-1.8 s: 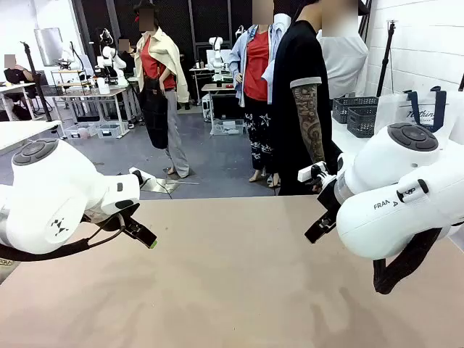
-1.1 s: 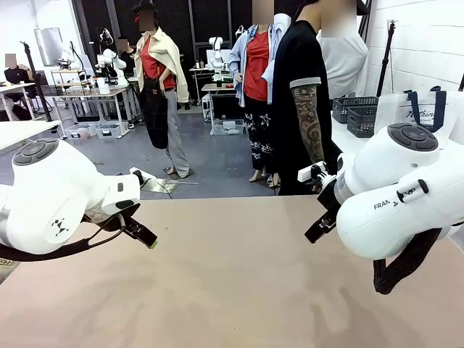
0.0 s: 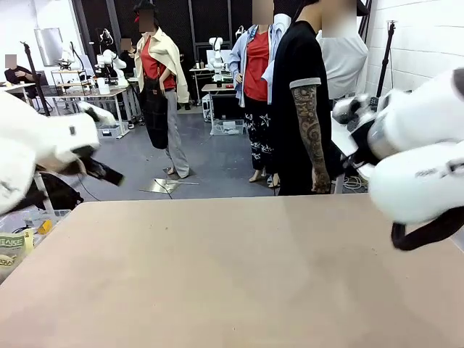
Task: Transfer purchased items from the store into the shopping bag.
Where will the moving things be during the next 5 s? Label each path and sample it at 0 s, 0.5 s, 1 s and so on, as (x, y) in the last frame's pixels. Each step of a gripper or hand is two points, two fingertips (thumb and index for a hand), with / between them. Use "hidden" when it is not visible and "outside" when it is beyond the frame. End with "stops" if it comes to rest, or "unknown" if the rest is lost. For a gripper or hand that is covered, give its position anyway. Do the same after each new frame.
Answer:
white shopping bag with navy handles: (416, 122) (416, 122) (421, 122) (401, 123) (375, 124) (329, 145) (270, 178) (219, 209) (210, 221) stops
hand on the left: (330, 191)/(326, 200) (346, 153)/(343, 160) (379, 129)/(386, 135) (363, 120)/(371, 125) (335, 114)/(342, 119) (297, 123)/(301, 130) (253, 142)/(251, 153) (218, 159)/(212, 172) (216, 165)/(208, 176) (202, 173)/(194, 185) (191, 182)/(186, 194)
hand on the right: outside outside outside outside (321, 154)/(317, 164) (320, 164)/(318, 174) (317, 181)/(320, 190) (313, 194)/(319, 204) (297, 193)/(303, 203) (284, 192)/(290, 200) (279, 190)/(284, 198)
robot's left gripper: (119, 181)/(91, 168) (26, 155)/outside outside outside stops
robot's right gripper: (367, 158)/(335, 170) outside outside outside stops

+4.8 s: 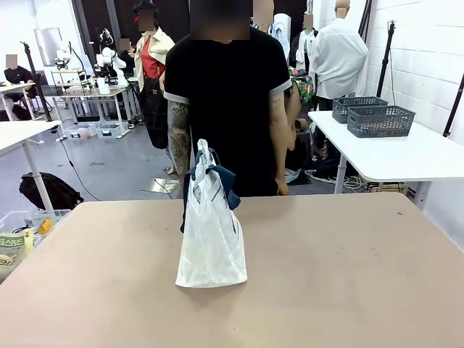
hand on the left: (191, 182)/(186, 194) outside outside outside outside outside (340, 173)/(337, 183) (367, 114)/(370, 126) (388, 111)/(398, 124) (386, 112)/(396, 124) (380, 110)/(392, 122)
hand on the right: (278, 191)/(283, 199) (281, 189)/(286, 197) (285, 187)/(288, 195) (288, 186)/(291, 193) outside outside outside outside (363, 104)/(373, 104) (360, 104)/(370, 106) (359, 102)/(372, 103)
robot's left gripper: outside outside outside outside outside (64, 97)/(33, 96) (82, 93)/(52, 92) (124, 93)/(97, 96) (171, 115)/(146, 123) (175, 118)/(150, 127) (198, 129)/(173, 141)
robot's right gripper: outside outside outside outside outside outside outside/(428, 94) (414, 100)/(376, 98) (316, 114)/(284, 112) (315, 109)/(282, 107) (267, 132)/(233, 129)

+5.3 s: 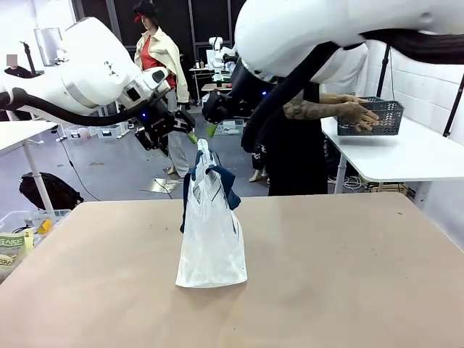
white shopping bag with navy handles: (211, 221) (211, 221) (211, 221) (211, 221) (211, 221) (211, 221) (212, 218) (211, 212) (197, 212) (189, 218) (190, 218)
dark grey plastic basket: (370, 118) (341, 128) (332, 144) (337, 174) (331, 208) (330, 218) stops
brown spiral notebook: hidden hidden (334, 150) (332, 181) (327, 214) (325, 224) stops
white marker with black cap: hidden hidden hidden hidden (298, 200) (295, 210) (294, 212) (294, 212) (294, 212) (294, 212) hidden
white and blue glue stick: hidden hidden hidden hidden (310, 195) (306, 205) stops
hand on the left: (366, 107)/(379, 118) (322, 112)/(336, 121) (299, 120)/(308, 136) (301, 143)/(300, 164) (289, 175)/(286, 202) (286, 184)/(283, 213) (276, 179)/(268, 201) (224, 149)/(218, 158) (225, 153)/(220, 163) (238, 162)/(230, 173) (285, 190)/(270, 200)
hand on the right: (353, 101)/(368, 102) (339, 112)/(355, 109) (339, 126)/(353, 123) (353, 152)/(368, 157) (347, 181)/(366, 186) (345, 191)/(365, 195) (338, 186)/(352, 191) (314, 175)/(320, 183) (315, 175)/(320, 183) (321, 176)/(326, 184) (334, 181)/(340, 189)
robot's left gripper: (196, 142)/(169, 154) (204, 146)/(178, 158) (204, 144)/(178, 156) (206, 153)/(179, 165) (205, 153)/(179, 165) (205, 154)/(180, 165) (199, 159)/(186, 165) (175, 156)/(174, 157) (144, 162)/(143, 162) (135, 163)/(135, 163) (137, 164)/(136, 164)
robot's right gripper: (244, 136)/(210, 133) (240, 144)/(206, 141) (239, 150)/(206, 148) (235, 154)/(202, 152) (233, 166)/(200, 163) (235, 169)/(205, 167) (231, 169)/(218, 168) (236, 157)/(236, 157) (245, 159)/(245, 159) (239, 164)/(239, 164) (239, 162)/(239, 162)

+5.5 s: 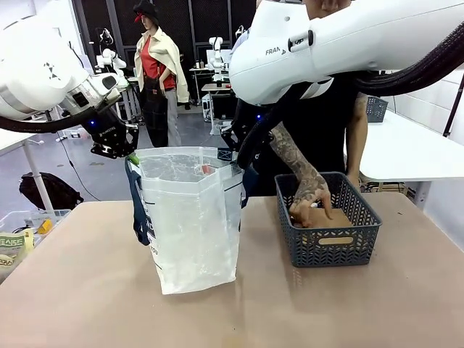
brown spiral notebook: (325, 226) (332, 204) (286, 150) (208, 114) (200, 179) (191, 243) hidden hidden hidden hidden hidden
white marker with black cap: hidden hidden (294, 212) (294, 212) (294, 212) (294, 212) (294, 212) (295, 210) (304, 199) (326, 178) (347, 157)
hand on the left: (332, 218)/(309, 227) (325, 189)/(315, 202) (274, 130)/(275, 148) (200, 91)/(203, 110) (193, 148)/(189, 165) (186, 204)/(175, 219) (250, 164)/(244, 173) (287, 176)/(287, 188) (301, 207)/(303, 223) (310, 216)/(307, 228) (319, 224)/(310, 233)
hand on the right: (348, 186)/(355, 194) (341, 182)/(347, 190) (333, 178)/(339, 186) (326, 176)/(332, 184) (322, 176)/(328, 185) (318, 176)/(324, 185) (322, 170)/(329, 176) (328, 156)/(326, 161) (334, 145)/(325, 152) (340, 150)/(335, 157) (346, 154)/(345, 162)

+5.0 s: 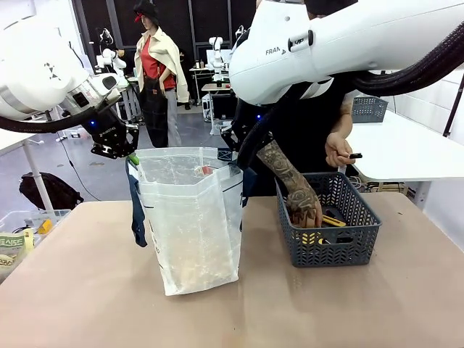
white marker with black cap: (347, 157) (347, 157) (347, 157) (346, 157) (346, 157) (337, 160) (324, 174) (331, 173) (329, 174) (326, 176) (295, 158)
yellow-handled screwdriver: (318, 234) (318, 234) (318, 234) (319, 233) (326, 230) (328, 199) (328, 173) (334, 172) (333, 174) (332, 176) (299, 158)
black stapler: (317, 224) (317, 224) (317, 224) (317, 224) (317, 224) (317, 224) (317, 224) (317, 224) (316, 199) (315, 175) (288, 153)
yellow tape measure: (312, 238) (312, 238) (312, 238) (312, 238) (312, 238) (312, 238) (312, 238) (312, 238) (317, 234) (322, 229) (323, 228)
hand on the left: (319, 224)/(310, 233) (320, 224)/(311, 233) (320, 224)/(311, 233) (320, 223)/(312, 232) (322, 216)/(314, 223) (321, 181)/(314, 188) (317, 157)/(313, 167) (326, 212)/(319, 220) (324, 188)/(316, 203) (321, 165)/(314, 185) (293, 142)/(290, 164)
hand on the right: (346, 154)/(345, 162) (345, 155)/(345, 162) (345, 155)/(345, 162) (345, 155)/(345, 162) (344, 154)/(344, 162) (337, 157)/(339, 166) (322, 169)/(320, 180) (329, 170)/(330, 179) (327, 170)/(329, 180) (325, 170)/(327, 182) (301, 154)/(289, 174)

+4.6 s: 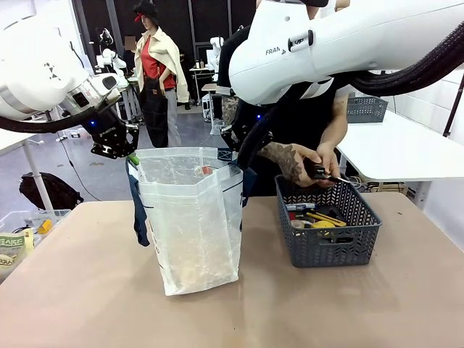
white marker with black cap: (326, 176) (287, 154) (202, 110) hidden hidden hidden hidden hidden hidden hidden hidden
yellow-handled screwdriver: (332, 177) (290, 153) hidden hidden hidden hidden hidden hidden hidden hidden hidden
black stapler: (315, 170) (281, 149) (203, 109) hidden hidden hidden hidden hidden hidden hidden hidden
small red item: (291, 216) (291, 216) (291, 216) (291, 216) (291, 216) (294, 212) (305, 192) (316, 171) (318, 170) hidden hidden
roll of clear tape: (301, 225) (301, 225) (301, 225) (301, 225) (301, 225) (301, 225) (301, 225) (301, 225) (311, 190) (323, 161) (333, 157)
hand on the left: (320, 160)/(313, 182) (286, 138)/(285, 160) (212, 106)/(201, 124) (192, 202)/(180, 217) (216, 177)/(205, 194) (290, 159)/(284, 171) (300, 185)/(291, 195) (309, 210)/(299, 219) (318, 181)/(306, 195) (323, 138)/(318, 161) (336, 223)/(324, 231)
hand on the right: (325, 170)/(327, 182) (295, 150)/(280, 172) (293, 136)/(268, 165) (324, 143)/(302, 158) (344, 148)/(334, 161) (340, 154)/(329, 166) (333, 156)/(326, 167) (326, 157)/(323, 169) (329, 165)/(324, 176) (329, 155)/(326, 178) (340, 150)/(341, 170)

